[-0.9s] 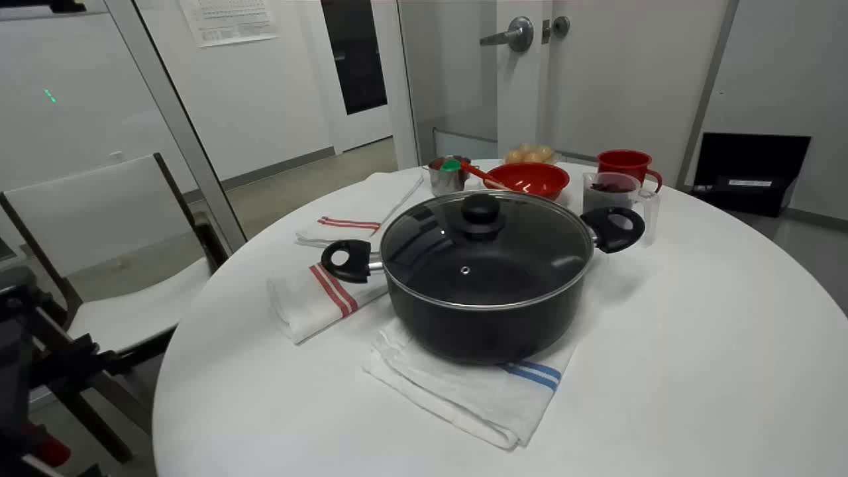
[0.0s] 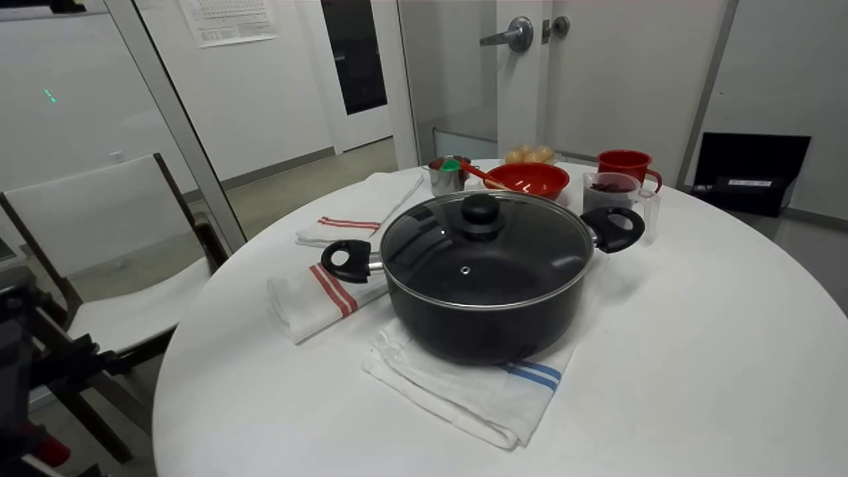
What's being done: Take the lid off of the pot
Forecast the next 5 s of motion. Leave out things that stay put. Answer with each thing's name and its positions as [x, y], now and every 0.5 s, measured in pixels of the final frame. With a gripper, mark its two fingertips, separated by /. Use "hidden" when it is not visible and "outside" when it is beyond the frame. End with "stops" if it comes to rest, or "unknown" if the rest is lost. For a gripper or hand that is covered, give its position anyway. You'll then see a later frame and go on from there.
glass lid with black knob: [486, 248] [486, 248] [486, 248] [486, 248] [486, 248] [487, 248] [487, 249] [484, 242] [476, 225] [468, 209] [447, 192]
gripper: outside [295, 25]/[257, 22] [403, 100]/[365, 82] [457, 157]/[424, 131] [482, 196]/[455, 167] [489, 217]/[466, 187] [484, 226]/[465, 199] [478, 222]/[467, 205] [475, 220]/[464, 203] [461, 190]/[451, 175] [441, 140]/[427, 132]

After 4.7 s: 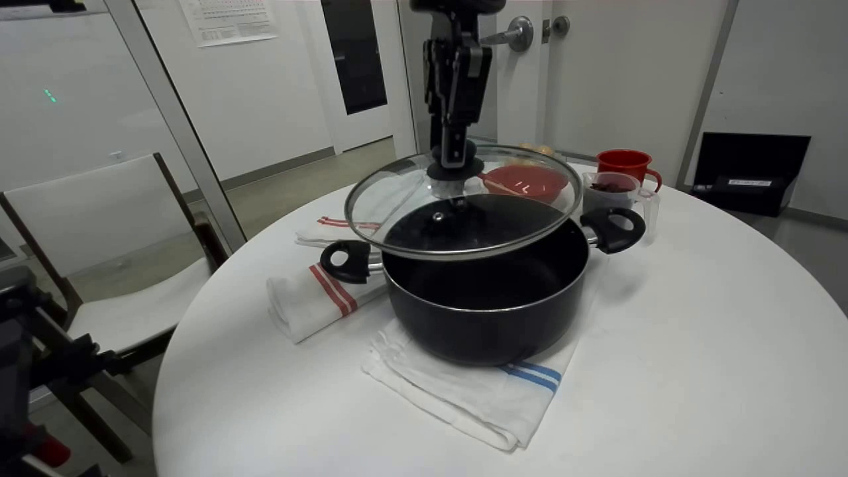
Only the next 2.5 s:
glass lid with black knob: [464, 201] [432, 183] [400, 164] [371, 149] [386, 182] [395, 199]
gripper: [454, 167]/[442, 155] [422, 124]/[408, 120] [383, 108]/[368, 107] [370, 125]/[355, 124] [385, 158]/[371, 156] [393, 199]/[379, 196]

